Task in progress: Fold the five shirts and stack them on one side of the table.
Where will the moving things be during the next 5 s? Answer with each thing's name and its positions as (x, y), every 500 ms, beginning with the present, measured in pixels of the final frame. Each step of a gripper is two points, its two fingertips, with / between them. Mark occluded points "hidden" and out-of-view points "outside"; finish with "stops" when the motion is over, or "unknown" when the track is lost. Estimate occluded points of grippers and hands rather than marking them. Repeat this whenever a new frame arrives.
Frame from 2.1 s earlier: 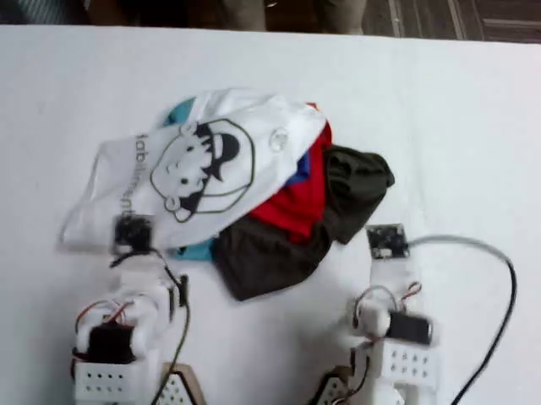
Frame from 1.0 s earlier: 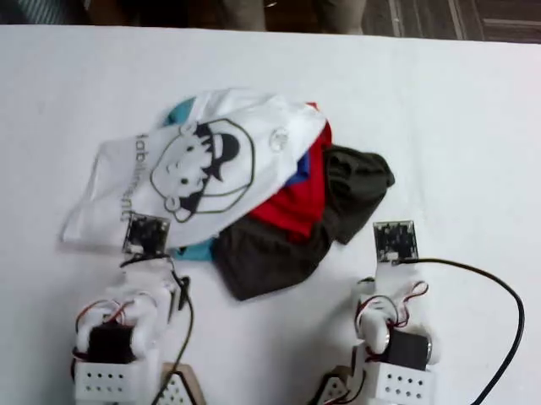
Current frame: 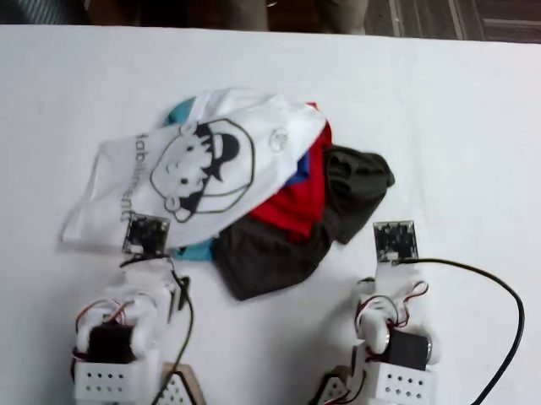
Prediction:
dark blue shirt: (249, 169) (249, 169) (249, 169) (249, 169) (249, 169) (249, 169) (249, 169) (249, 169) (249, 169) (249, 169) (232, 170)
left gripper: (172, 294)/(186, 281) (172, 294)/(186, 281) (172, 294)/(186, 281) (154, 280)/(181, 268) (123, 258)/(172, 247) (92, 235)/(164, 226) (88, 236)/(159, 231) (109, 237)/(164, 237) (141, 212)/(181, 219) (173, 188)/(198, 201) (175, 172)/(191, 189)
right gripper: (358, 285)/(372, 280) (349, 285)/(362, 280) (340, 285)/(353, 279) (345, 270)/(358, 264) (359, 246)/(373, 237) (373, 221)/(388, 211) (362, 211)/(377, 202) (344, 214)/(359, 206) (343, 223)/(358, 214) (342, 231)/(356, 221) (341, 236)/(355, 226)

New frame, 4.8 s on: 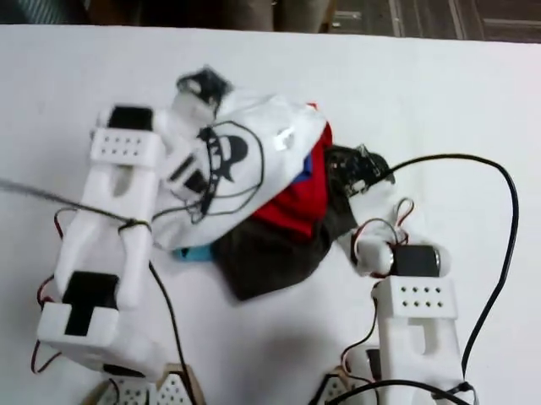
white shirt with cartoon print: (203, 170) (159, 165) (115, 160) (80, 156) hidden hidden hidden hidden hidden hidden hidden
red shirt: (281, 175) (260, 172) (238, 169) (207, 170) (135, 183) (120, 186) (120, 187) (103, 182) (13, 165) (19, 188) (20, 192)
dark blue shirt: (249, 169) (206, 173) (163, 177) (111, 187) (23, 218) (7, 233) (8, 245) (5, 251) (7, 291) hidden hidden
turquoise shirt: (205, 179) (178, 182) (152, 185) (120, 192) (64, 215) (52, 219) (52, 219) (51, 218) (52, 211) (57, 205) (57, 204)
dark olive shirt: (300, 219) (278, 219) (256, 219) (232, 220) (202, 221) (196, 221) (196, 221) (193, 216) (108, 189) (104, 199) (102, 201)
left gripper: (193, 173)/(209, 191) (149, 171)/(164, 186) (105, 170)/(120, 181) (69, 169)/(85, 177) outside outside (142, 207)/(162, 230) (120, 202)/(128, 211) outside outside outside
right gripper: (341, 236)/(355, 226) (341, 236)/(355, 226) (341, 236)/(355, 226) (341, 236)/(355, 227) (341, 238)/(355, 229) (335, 240)/(348, 232) (326, 243)/(340, 235) (326, 243)/(340, 235) (326, 243)/(340, 235) (276, 239)/(289, 225) (178, 218)/(194, 192)

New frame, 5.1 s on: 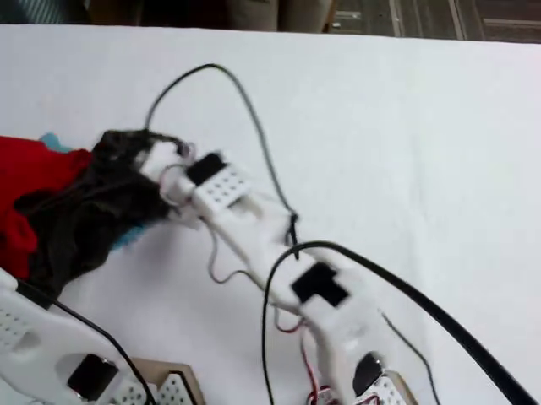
red shirt: (20, 192) (20, 192) (20, 192) (27, 192) (83, 187) (93, 185) (54, 191) (12, 182) (16, 192) (18, 203) (17, 213)
dark blue shirt: hidden hidden hidden hidden (3, 257) (6, 259) (3, 288) hidden (1, 315) (2, 302) (2, 305)
turquoise shirt: (57, 204) (57, 204) (57, 204) (57, 204) (61, 204) (64, 204) (70, 204) (71, 204) (74, 205) (76, 206) (49, 217)
dark olive shirt: (101, 201) (101, 201) (101, 201) (110, 199) (207, 191) (239, 185) (259, 182) (276, 181) (281, 183) (287, 188) (287, 189)
left gripper: outside outside outside outside (13, 175)/(41, 197) (118, 168)/(141, 190) (78, 175)/(88, 186) outside (35, 187)/(48, 202) (80, 190)/(101, 213) (71, 194)/(81, 206)
right gripper: (156, 213)/(172, 184) (133, 219)/(152, 190) (135, 208)/(142, 201) (171, 165)/(178, 159) (313, 89)/(320, 81) (363, 78)/(369, 70) (397, 77)/(402, 69) (416, 76)/(421, 68) (419, 76)/(431, 69) (418, 77)/(449, 74) (418, 78)/(451, 74)

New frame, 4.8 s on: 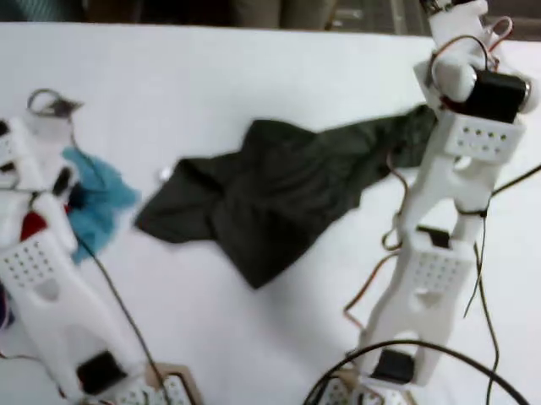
turquoise shirt: (66, 208) (24, 231) (8, 238) (9, 233) stops
dark olive shirt: (287, 189) (287, 189) (287, 189) (287, 189) (288, 188) (288, 187) (289, 186) (291, 186) (291, 182) (291, 179) (292, 177)
left gripper: (71, 194)/(81, 206) outside (71, 125)/(96, 149) (135, 135)/(153, 156) (190, 148)/(201, 165) (210, 160)/(218, 172) (229, 171)/(235, 179) (249, 184)/(255, 191) (241, 176)/(247, 183) (218, 158)/(225, 169) (162, 137)/(173, 157)
right gripper: (418, 78)/(451, 74) (418, 78)/(451, 74) (415, 83)/(447, 78) (414, 105)/(446, 99) (415, 118)/(446, 112) (416, 119)/(446, 112) (416, 120)/(446, 113) (416, 120)/(446, 113) (374, 135)/(403, 124) (313, 170)/(339, 153) (236, 253)/(256, 228)

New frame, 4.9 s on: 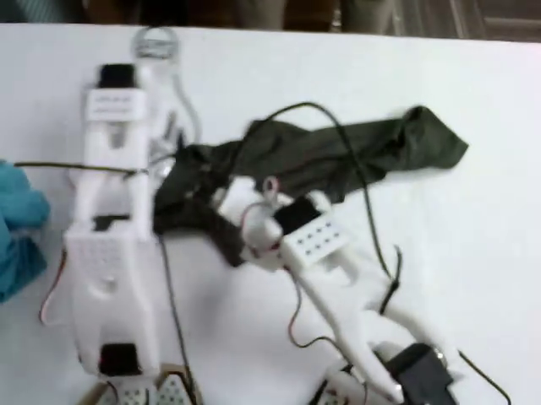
left gripper: (172, 135)/(183, 154) (120, 146)/(136, 166) (67, 157)/(90, 177) (47, 163)/(72, 183) (48, 165)/(73, 185) stops
right gripper: (238, 251)/(259, 226) (226, 260)/(247, 234) (214, 268)/(235, 242) (213, 262)/(233, 237) (217, 246)/(239, 223) (222, 229)/(244, 210) (224, 232)/(245, 213) (225, 240)/(245, 219) (237, 261)/(255, 241) (245, 285)/(261, 266) (243, 300)/(259, 280)

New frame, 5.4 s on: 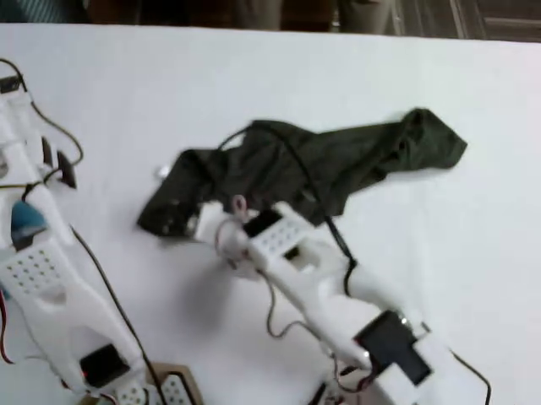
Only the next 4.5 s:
right gripper: (228, 267)/(245, 248) (232, 251)/(249, 235) (234, 251)/(246, 240) (234, 234)/(242, 228) (235, 223)/(242, 216) (235, 211)/(242, 204) (234, 199)/(242, 192) (260, 179)/(269, 172) (235, 199)/(247, 187) (271, 179)/(285, 169)

